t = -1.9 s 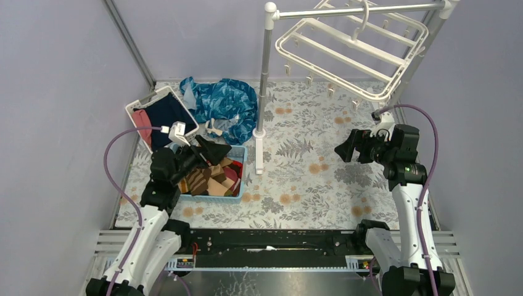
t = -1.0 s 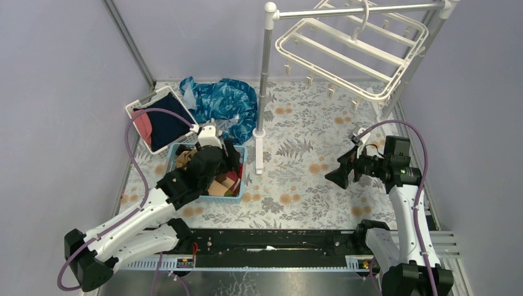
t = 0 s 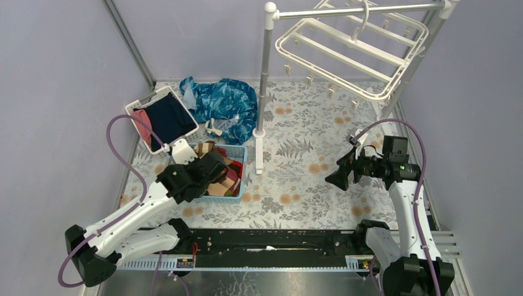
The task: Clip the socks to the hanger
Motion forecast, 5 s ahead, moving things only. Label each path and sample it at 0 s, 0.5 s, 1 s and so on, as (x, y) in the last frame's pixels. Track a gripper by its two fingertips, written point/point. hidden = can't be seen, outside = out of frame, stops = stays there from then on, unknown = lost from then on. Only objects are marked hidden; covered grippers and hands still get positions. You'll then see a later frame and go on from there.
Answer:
brown striped sock: hidden hidden hidden (209, 164) (206, 149) (222, 133) (289, 155) (308, 179) (310, 169) (311, 175) (314, 175)
brown striped sock: hidden hidden hidden hidden (201, 171) (200, 165) hidden (195, 159) stops
robot's left gripper: (200, 176)/(205, 172) (200, 186)/(208, 182) (205, 185)/(207, 184) (207, 169)/(207, 169) (200, 136)/(200, 136) (227, 118)/(227, 118) (294, 152)/(294, 152) (314, 161)/(314, 161) (316, 159)/(316, 159) (316, 160)/(316, 160) (286, 170)/(298, 183)
robot's right gripper: (325, 179)/(336, 163) (325, 179)/(336, 163) (325, 180)/(336, 164) (325, 180)/(335, 164) (324, 181)/(335, 164) (323, 185)/(331, 166) (324, 196)/(326, 167) (324, 190)/(325, 162) (324, 172)/(326, 155) (325, 164)/(325, 162) (325, 172)/(325, 172)

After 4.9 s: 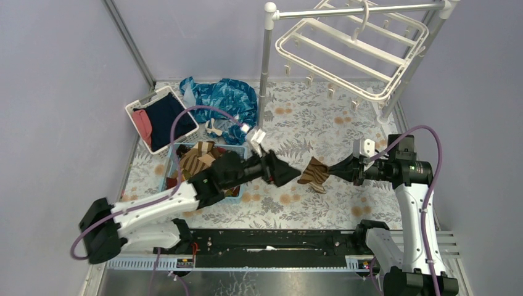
brown striped sock: (315, 174) (311, 182) (310, 185) (309, 189) (300, 187) (299, 175) (300, 170) (298, 175) (296, 180) stops
robot's left gripper: (291, 168)/(303, 176) (288, 167)/(296, 194) (308, 170)/(311, 189) (311, 181)/(311, 182) (302, 181)/(302, 181) (303, 161)/(303, 161) (305, 162)/(305, 162) (306, 173)/(306, 173) (301, 171)/(301, 171) stops
robot's right gripper: (325, 170)/(325, 170) (320, 180)/(320, 180) (318, 182)/(318, 182) (318, 182)/(318, 182) (323, 191)/(323, 164) (341, 167)/(357, 141) (343, 150)/(361, 132) (335, 163)/(355, 142) (342, 139)/(366, 117) (346, 126)/(368, 105) (346, 117)/(367, 98)

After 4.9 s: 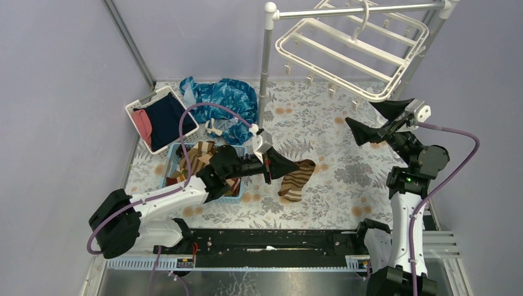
brown striped sock: (297, 180) (298, 178) (298, 178) (299, 178) (300, 177) (300, 177) (301, 177) (302, 177) (302, 177) (306, 173) (310, 170)
robot's left gripper: (301, 170)/(301, 170) (302, 169)/(302, 169) (303, 168)/(303, 168) (303, 168)/(303, 168) (304, 168)/(304, 168) (305, 167)/(305, 167) (306, 166)/(306, 166) (306, 166)/(306, 166) (306, 166)/(306, 166) (309, 163)/(309, 163) (314, 159)/(314, 159)
robot's right gripper: (347, 117)/(368, 98) (345, 109)/(365, 89) (348, 103)/(367, 87) (351, 101)/(365, 89) (354, 98)/(362, 92) (353, 99)/(365, 90) (356, 97)/(368, 88) (356, 96)/(368, 87) (353, 95)/(365, 87) (355, 93)/(361, 88) (351, 95)/(362, 86)

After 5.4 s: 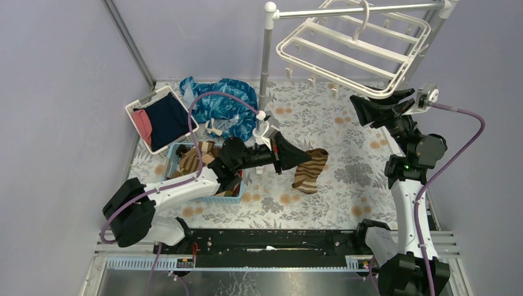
brown striped sock: (310, 170) (312, 169) (317, 166) (326, 154) (334, 141) (337, 137) (337, 134) (337, 133) (338, 133) (338, 132) (335, 129)
robot's left gripper: (314, 159)/(314, 159) (314, 160)/(314, 160) (320, 153)/(320, 153) (334, 132)/(334, 132) (339, 124)/(339, 124) (342, 118)/(342, 118) (342, 115)/(342, 115) (342, 115)/(342, 115) (340, 112)/(340, 112) (342, 111)/(342, 111) (331, 117)/(332, 120)
robot's right gripper: (351, 95)/(363, 86) (354, 93)/(360, 87) (355, 90)/(360, 86) (353, 92)/(357, 88) (351, 94)/(355, 90) (349, 96)/(353, 92) (348, 97)/(352, 93) (348, 97)/(352, 93) (347, 98)/(351, 94) (347, 98)/(350, 94) (336, 117)/(350, 98)

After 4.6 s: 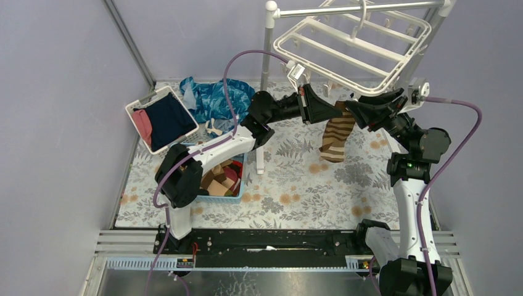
brown striped sock: (337, 132) (334, 128) (321, 130) (333, 132) (334, 132) (333, 132) (325, 129) (333, 132) stops
brown striped sock: hidden (195, 159) hidden (195, 159) (195, 159) (195, 159) (195, 159) (195, 159) (195, 159) (203, 159) (251, 163)
robot's left gripper: (342, 111)/(342, 111) (321, 123)/(324, 128) (272, 143)/(282, 155) (237, 153)/(255, 161) (217, 166)/(236, 165) (216, 168)/(226, 165) (208, 168)/(216, 165) (207, 174)/(216, 170) (212, 174)/(214, 174) (214, 175)/(214, 175) (251, 150)/(251, 150)
robot's right gripper: (345, 101)/(351, 93) (335, 123)/(350, 103) (335, 149)/(352, 131) (333, 176)/(347, 160) (331, 183)/(345, 165) (332, 183)/(345, 165) (332, 182)/(345, 165) (332, 182)/(345, 165) (332, 182)/(345, 165) (332, 183)/(344, 165) (328, 194)/(334, 169)

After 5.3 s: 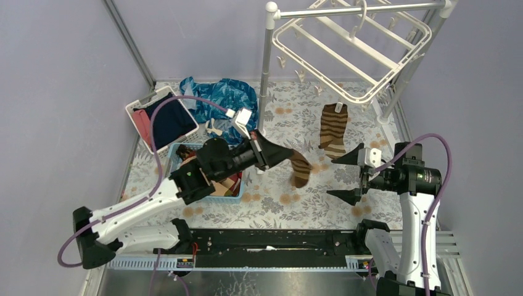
brown striped sock: (299, 168) (309, 171) (318, 175) (320, 182) (316, 189) (315, 192) (315, 193) (315, 194) (309, 191) (302, 187) (298, 185)
robot's left gripper: (295, 154)/(295, 154) (319, 159)/(319, 159) (321, 159)/(321, 159) (287, 169)/(297, 192) (301, 172)/(303, 200) (311, 166)/(310, 187) (315, 176)/(314, 184) (315, 178)/(314, 184) (311, 174)/(311, 174) (304, 172)/(304, 172) (301, 172)/(301, 172)
robot's right gripper: (326, 191)/(331, 162) (325, 187)/(328, 159) (327, 168)/(327, 168) (325, 173)/(325, 173) (321, 182)/(321, 182) (319, 184)/(319, 184) (318, 186)/(318, 186) (318, 186)/(318, 186) (321, 189)/(320, 174) (348, 148)/(360, 131) (356, 137)/(371, 125)

